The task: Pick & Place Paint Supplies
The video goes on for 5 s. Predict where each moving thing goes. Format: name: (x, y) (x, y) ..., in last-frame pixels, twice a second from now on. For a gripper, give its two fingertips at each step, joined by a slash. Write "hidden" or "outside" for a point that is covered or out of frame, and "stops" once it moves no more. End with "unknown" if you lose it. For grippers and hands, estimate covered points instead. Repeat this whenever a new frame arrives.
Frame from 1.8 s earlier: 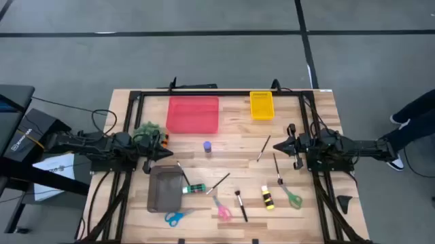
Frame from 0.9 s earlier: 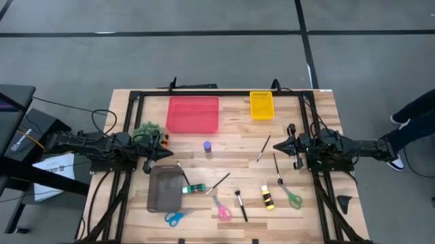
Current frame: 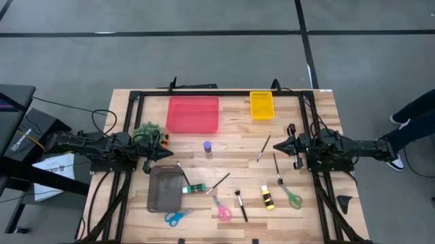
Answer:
robot's left gripper: (174, 155)/(174, 155) (170, 146)/(170, 146) (152, 129)/(152, 129) (159, 118)/(158, 120) (130, 72)/(133, 78) (148, 64)/(158, 73) (184, 83)/(195, 93) (181, 161)/(189, 170) (171, 155)/(182, 157) (167, 157)/(177, 156) (161, 162)/(168, 159)
robot's right gripper: (273, 147)/(273, 147) (273, 147)/(273, 147) (273, 147)/(273, 147) (302, 128)/(302, 128) (353, 109)/(353, 109) (329, 92)/(327, 88) (341, 84)/(337, 77) (344, 86)/(338, 79) (345, 88)/(340, 80) (354, 85)/(347, 77) (354, 84)/(348, 76)

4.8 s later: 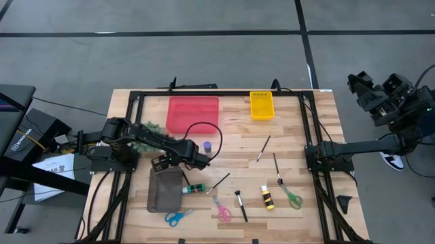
orange glue stick: hidden hidden hidden hidden hidden hidden hidden hidden hidden (180, 139) (202, 134)
robot's left gripper: (162, 162)/(170, 159) (159, 159)/(166, 155) (159, 151)/(166, 147) (160, 146)/(168, 144) (159, 147)/(168, 147) (160, 149)/(168, 149) (160, 149)/(168, 149) (162, 151)/(167, 151) (168, 155)/(172, 154) (176, 151)/(180, 151) (203, 143)/(204, 145)
robot's right gripper: (355, 84)/(348, 76) (354, 85)/(348, 77) (353, 85)/(346, 77) (353, 87)/(347, 79) (353, 88)/(347, 80) (353, 88)/(346, 80) (352, 89)/(346, 81) (353, 89)/(346, 80) (354, 88)/(347, 80) (352, 89)/(346, 80) (306, 106)/(303, 97)

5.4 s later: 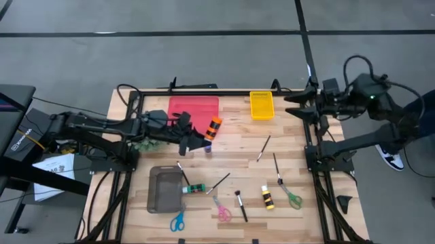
orange glue stick: (212, 130) (225, 141) (226, 139) (225, 137) (224, 140) (224, 142) (224, 142) (224, 142) (224, 138) (221, 121) (217, 104)
robot's left gripper: (212, 141)/(212, 143) (221, 152)/(220, 155) (221, 147)/(221, 149) (219, 149)/(221, 149) (218, 154)/(219, 152) (216, 156)/(218, 155) (217, 153)/(219, 152) (218, 153)/(220, 152) (216, 157)/(217, 157) (220, 154)/(218, 160) (229, 115)/(229, 126)
robot's right gripper: (285, 109)/(284, 99) (253, 118)/(250, 108) (242, 132)/(236, 122) (233, 137)/(227, 127) (228, 143)/(222, 134) (226, 148)/(220, 138) (224, 149)/(218, 139) (225, 149)/(219, 140) (228, 143)/(225, 136) (234, 135)/(233, 127) (220, 114)/(220, 106)

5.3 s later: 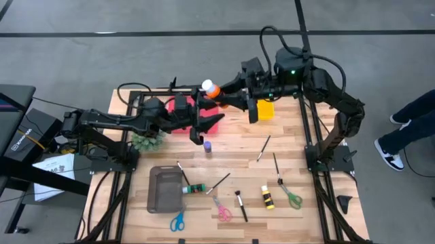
orange glue stick: (215, 94) (208, 92) (201, 91) (202, 92) (206, 103) (214, 122) (217, 132) (217, 131) (217, 128) (217, 127) (223, 120)
robot's left gripper: (223, 102)/(224, 114) (218, 91)/(219, 102) (216, 90)/(216, 102) (217, 95)/(217, 101) (212, 110)/(213, 115) (217, 129)/(218, 134) (220, 134)/(220, 139) stops
robot's right gripper: (217, 98)/(216, 91) (207, 92)/(207, 86) (205, 98)/(204, 92) (205, 99)/(205, 92) (209, 103)/(209, 94) (218, 120)/(218, 109) (222, 124)/(222, 114) (222, 129)/(221, 118) (221, 126)/(220, 116) (216, 127)/(216, 118) (216, 124)/(216, 118)

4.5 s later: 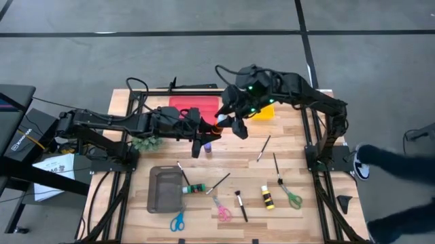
orange glue stick: (217, 127) (223, 120) (233, 109) (247, 94) hidden hidden hidden hidden hidden hidden (264, 99)
robot's left gripper: (220, 131)/(221, 136) (221, 131)/(221, 137) (213, 135)/(215, 144) (208, 133)/(211, 142) (206, 129)/(210, 137) stops
robot's right gripper: (216, 127)/(215, 119) (216, 124)/(216, 118) (231, 102)/(232, 97) (248, 79)/(250, 75) (257, 85)/(260, 82) (264, 92)/(267, 89) (260, 93)/(263, 91) (261, 94)/(264, 92) (261, 93)/(264, 91) (259, 96)/(262, 93) (259, 99)/(264, 94)

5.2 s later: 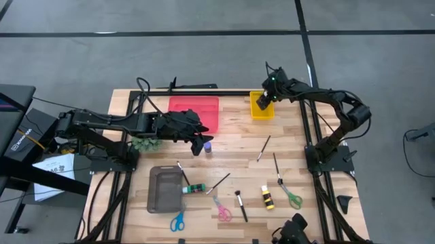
purple glue stick: (207, 149) (207, 149) (207, 149) (207, 149) (207, 149) (207, 149) (208, 148) (218, 142) (226, 121) (235, 101) (235, 100)
robot's left gripper: (209, 130)/(213, 138) (209, 132)/(212, 140) (205, 138)/(207, 147) (210, 140)/(211, 155) (207, 141)/(208, 154) (206, 141)/(208, 152) (208, 143)/(210, 150) (218, 133)/(221, 138) (225, 96)/(225, 95) stops
robot's right gripper: (258, 99)/(264, 94) (260, 97)/(265, 93) (269, 119)/(272, 115) (271, 120)/(273, 116) (271, 120)/(273, 116) (271, 120)/(273, 116) (271, 119)/(274, 115) (269, 115)/(271, 110) (267, 107)/(268, 98) (252, 106)/(254, 94) (243, 109)/(244, 97)

